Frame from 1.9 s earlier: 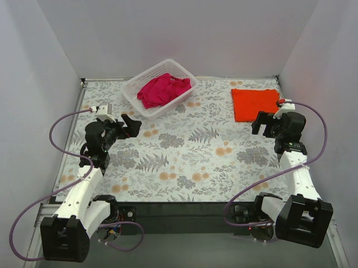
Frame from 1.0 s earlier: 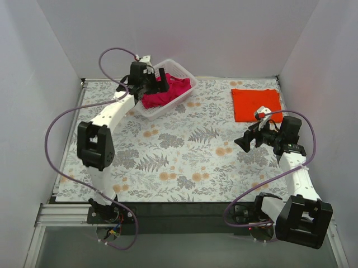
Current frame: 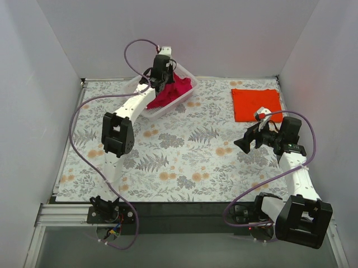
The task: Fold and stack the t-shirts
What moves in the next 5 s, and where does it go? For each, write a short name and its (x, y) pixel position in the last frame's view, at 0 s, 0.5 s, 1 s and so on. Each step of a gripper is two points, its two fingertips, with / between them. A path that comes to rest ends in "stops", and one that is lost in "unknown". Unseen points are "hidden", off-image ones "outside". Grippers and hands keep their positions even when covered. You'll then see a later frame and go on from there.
magenta t-shirt: (167, 90) (191, 69) (200, 121) (199, 131) (198, 141) (197, 145) stops
white plastic basket: (160, 89) (160, 89) (160, 89) (160, 89) (160, 89) (144, 92) (119, 98) (98, 102) (90, 98) stops
robot's left gripper: (170, 76)/(172, 76) (182, 13)/(184, 14) (194, 71)/(195, 72) (198, 113)/(206, 118) (171, 89)/(186, 96) (170, 106)/(175, 110) (150, 111)/(153, 112) (121, 105)/(125, 105) (114, 100)/(117, 101) (113, 100)/(123, 101) (113, 87)/(133, 88)
robot's right gripper: (234, 141)/(248, 129) (235, 141)/(248, 129) (246, 137)/(262, 128) (246, 137)/(263, 129) (245, 138)/(261, 129) (245, 138)/(261, 129) (244, 138)/(260, 129) (244, 138)/(260, 129) (244, 138)/(259, 129) (243, 138)/(259, 130) (242, 140)/(256, 130)

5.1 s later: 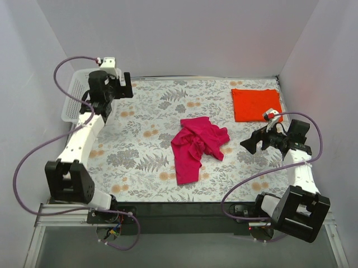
magenta t-shirt: (197, 145) (197, 145) (197, 145) (197, 145) (197, 145) (199, 143) (201, 143) (202, 143) (202, 142) (203, 137) (199, 129)
robot's left gripper: (110, 86)/(132, 87) (124, 114)/(143, 115) (136, 123)/(151, 127) (141, 125)/(155, 129) (143, 127)/(156, 131) (151, 131)/(163, 135) (170, 131)/(183, 134) (180, 120)/(191, 125) (192, 121)/(194, 122) (186, 103)/(187, 104) (167, 76)/(169, 78)
robot's right gripper: (241, 142)/(254, 132) (229, 133)/(239, 127) (225, 140)/(232, 138) (220, 142)/(227, 136) (217, 143)/(219, 141) (226, 125)/(227, 124) (239, 121)/(240, 120) (239, 126)/(239, 125) (236, 126)/(237, 125) (240, 108)/(241, 106) (249, 77)/(250, 76)

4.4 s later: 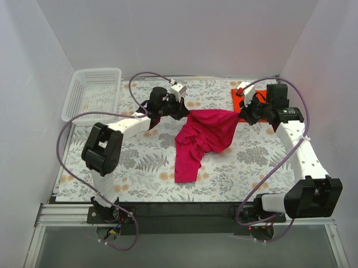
magenta t-shirt: (204, 138) (200, 131) (196, 124) (195, 118) (198, 128) (199, 152) (197, 161) stops
robot's left gripper: (189, 112)/(190, 113) (170, 78)/(172, 79) (156, 78)/(158, 79) (149, 82)/(152, 84) (137, 93)/(139, 97) (172, 98)/(173, 100) (180, 122)/(182, 123) (158, 115)/(172, 120) (144, 139)/(157, 142) (148, 147)/(151, 148) (148, 147)/(150, 148)
robot's right gripper: (239, 115)/(240, 114) (247, 81)/(248, 80) (252, 73)/(253, 71) (253, 80)/(255, 78) (267, 88)/(269, 85) (254, 98)/(255, 96) (242, 123)/(243, 123) (244, 122)/(245, 121) (243, 122)/(244, 122) (243, 123)/(244, 123) (234, 118)/(243, 108)

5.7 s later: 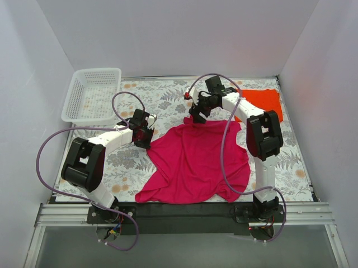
magenta t-shirt: (197, 162) (197, 162) (195, 159) (186, 140) (182, 136) (182, 135) (181, 133) (181, 133) (181, 133) (181, 134) (182, 136)
robot's left gripper: (148, 148)/(150, 148) (148, 147)/(150, 147) (141, 138)/(143, 139) (134, 99)/(135, 99) (128, 96)/(130, 97) (126, 87)/(136, 90) (125, 100)/(141, 100) (119, 157)/(135, 143) (120, 167)/(128, 154) (121, 167)/(123, 163) (119, 163)/(120, 161)
robot's right gripper: (194, 122)/(197, 110) (189, 124)/(191, 114) (188, 108)/(189, 107) (208, 74)/(209, 73) (209, 69)/(210, 68) (205, 68)/(216, 62) (223, 105)/(234, 94) (228, 173)/(224, 157) (217, 192)/(210, 181) (211, 186)/(208, 182) (232, 189)/(231, 188)

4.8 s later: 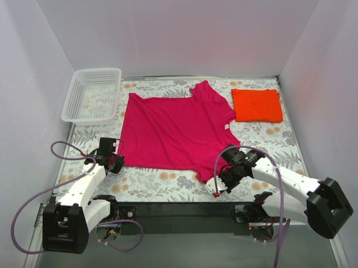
magenta t-shirt: (181, 134) (185, 139) (185, 140) (184, 140) (184, 141) (183, 143) (183, 145) stops
robot's left gripper: (121, 166)/(122, 164) (122, 165)/(123, 163) (119, 171)/(120, 169) (118, 172)/(118, 170) (119, 176)/(120, 172) (120, 162)/(130, 147) (119, 122)/(135, 117) (117, 109)/(132, 106) (119, 112)/(134, 110) stops
robot's right gripper: (221, 187)/(220, 186) (244, 190)/(243, 188) (243, 185)/(241, 184) (239, 174)/(238, 173) (244, 187)/(241, 184) (237, 182)/(229, 168) (222, 132)/(226, 122) (213, 105)/(219, 101) (208, 93)/(215, 90) (204, 93)/(211, 93) (207, 93)/(212, 93)

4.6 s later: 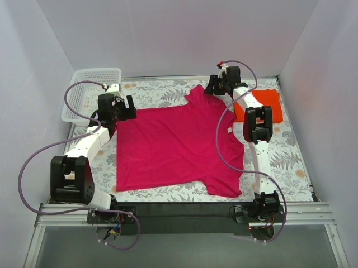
robot's left gripper: (120, 111)/(136, 110) (121, 114)/(137, 112) (121, 117)/(136, 115) (126, 118)/(140, 117) (127, 118)/(142, 117) (127, 117)/(142, 117) (127, 117)/(142, 117) (127, 117)/(142, 117) (127, 117)/(142, 117) (133, 99)/(145, 99) (130, 108)/(140, 109)
robot's right gripper: (205, 92)/(212, 92) (209, 94)/(210, 94) (215, 98)/(216, 97) (217, 125)/(218, 125) (225, 104)/(230, 102) (219, 109)/(224, 108) (217, 108)/(221, 107) (218, 108)/(221, 108) (218, 103)/(219, 103) (217, 102)/(218, 101) (232, 100)/(232, 100)

